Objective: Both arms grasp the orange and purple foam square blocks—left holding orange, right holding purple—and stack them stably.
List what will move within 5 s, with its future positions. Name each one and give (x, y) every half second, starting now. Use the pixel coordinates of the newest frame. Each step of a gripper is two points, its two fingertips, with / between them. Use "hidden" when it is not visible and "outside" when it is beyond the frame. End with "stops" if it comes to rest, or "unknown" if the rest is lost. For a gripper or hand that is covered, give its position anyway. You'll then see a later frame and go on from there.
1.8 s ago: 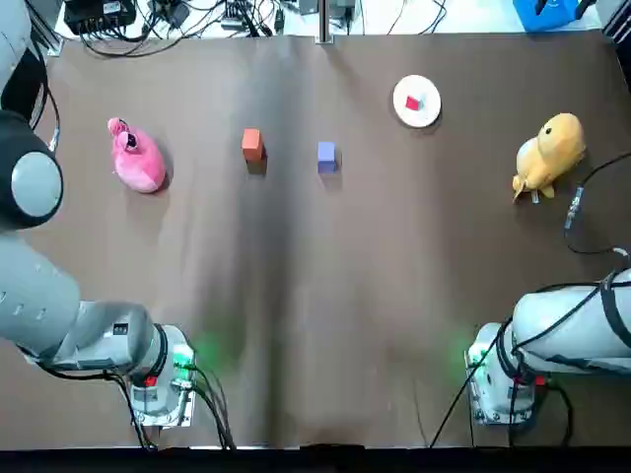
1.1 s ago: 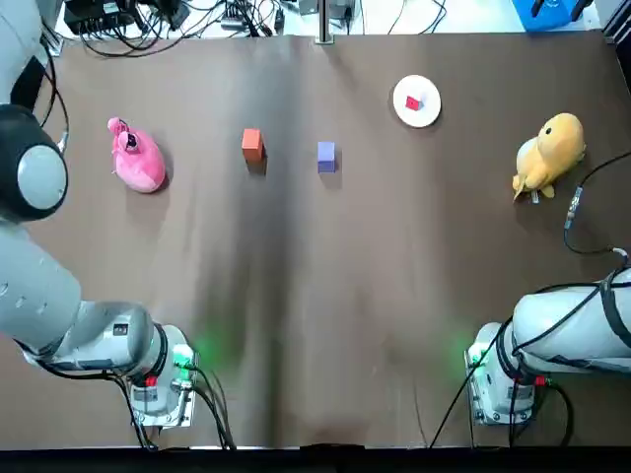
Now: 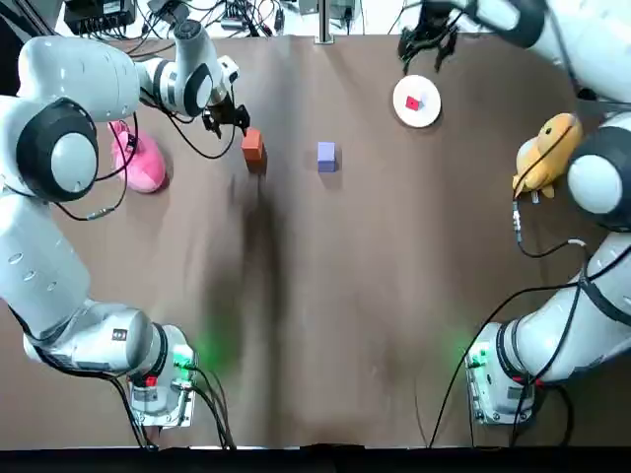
left gripper: (220, 138)/(246, 136) (207, 132)/(230, 139) (200, 127)/(222, 136) (221, 138)/(229, 135) (236, 144)/(235, 131) (239, 141)/(242, 124) (245, 138)/(251, 115) (250, 142)/(257, 113) (252, 148)/(259, 115) (251, 149)/(257, 118) (252, 151)/(257, 121)
right gripper: (437, 72)/(405, 74) (403, 106)/(375, 110) (388, 116)/(358, 107) (371, 129)/(351, 110) (354, 142)/(344, 115) (336, 151)/(336, 124) (327, 161)/(330, 132) (326, 169)/(329, 139) (328, 173)/(329, 143) (330, 167)/(331, 142) (327, 157)/(328, 134)

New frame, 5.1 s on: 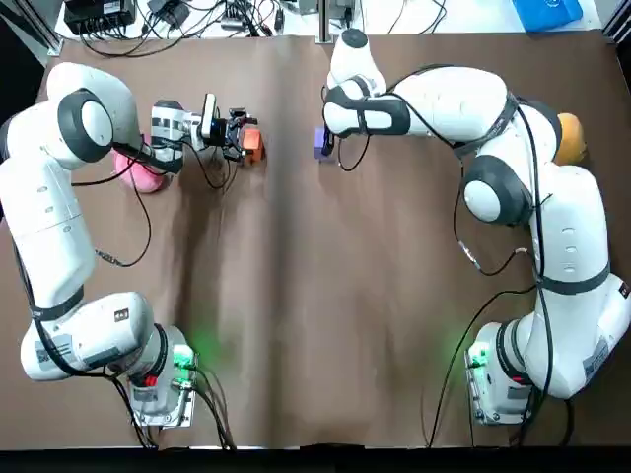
orange foam block: (252, 145) (252, 145) (252, 145) (253, 145) (255, 145) (271, 143) (307, 150) (313, 153) stops
purple foam block: (322, 143) (324, 140) (324, 140) (323, 140) (318, 139) (311, 132) (309, 129) (310, 131) (316, 131) (321, 137) (321, 140)
left gripper: (252, 152)/(257, 122) (253, 154)/(258, 124) (254, 158)/(259, 127) (255, 158)/(259, 128) (255, 158)/(260, 130) (271, 156)/(276, 129) (307, 161)/(312, 135) (313, 164)/(317, 138) stops
right gripper: (325, 155)/(327, 131) (327, 152)/(328, 128) (327, 152)/(328, 128) (326, 151)/(328, 128) (321, 150)/(324, 126) (314, 143)/(317, 120) (312, 141)/(314, 117) (314, 142)/(317, 119) (319, 143)/(322, 119) (323, 148)/(326, 124) (324, 150)/(325, 127)

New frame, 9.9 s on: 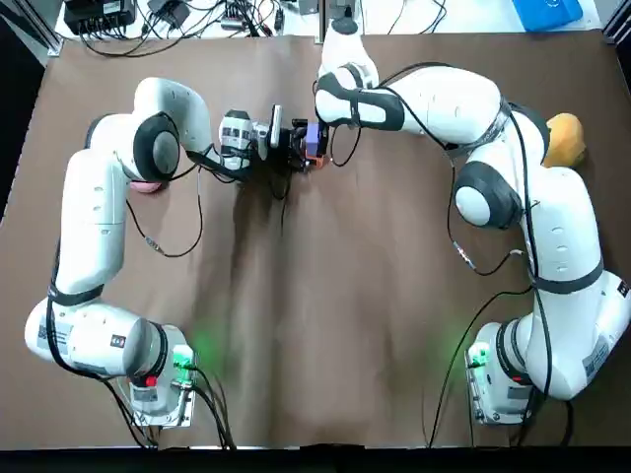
left gripper: (314, 165)/(317, 129) (312, 162)/(315, 127) (306, 157)/(309, 125) (300, 152)/(302, 121) (289, 143)/(292, 112) (276, 130)/(282, 98) (264, 113)/(268, 89) (250, 95)/(251, 82) (213, 75)/(226, 73) (183, 67)/(208, 65) outside
right gripper: (319, 157)/(321, 126) (319, 153)/(322, 122) (319, 152)/(322, 121) (319, 149)/(323, 119) (320, 146)/(324, 116) (322, 146)/(325, 115) (324, 146)/(327, 115) (328, 141)/(330, 111) (354, 118)/(347, 90) (399, 80)/(378, 63) (466, 40)/(437, 31)

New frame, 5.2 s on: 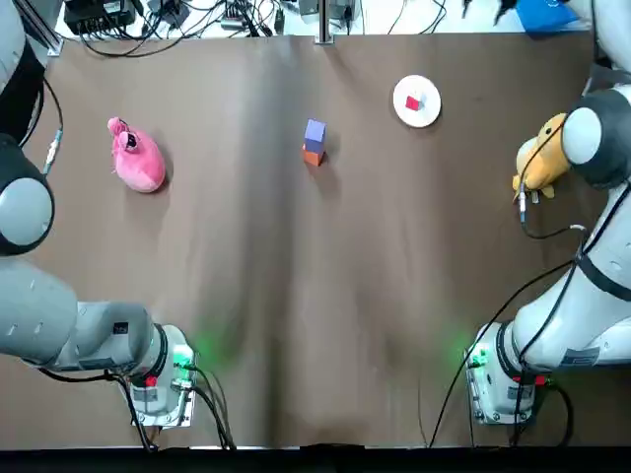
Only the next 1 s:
right gripper: (495, 25)/(463, 18) outside (543, 7)/(507, 7)

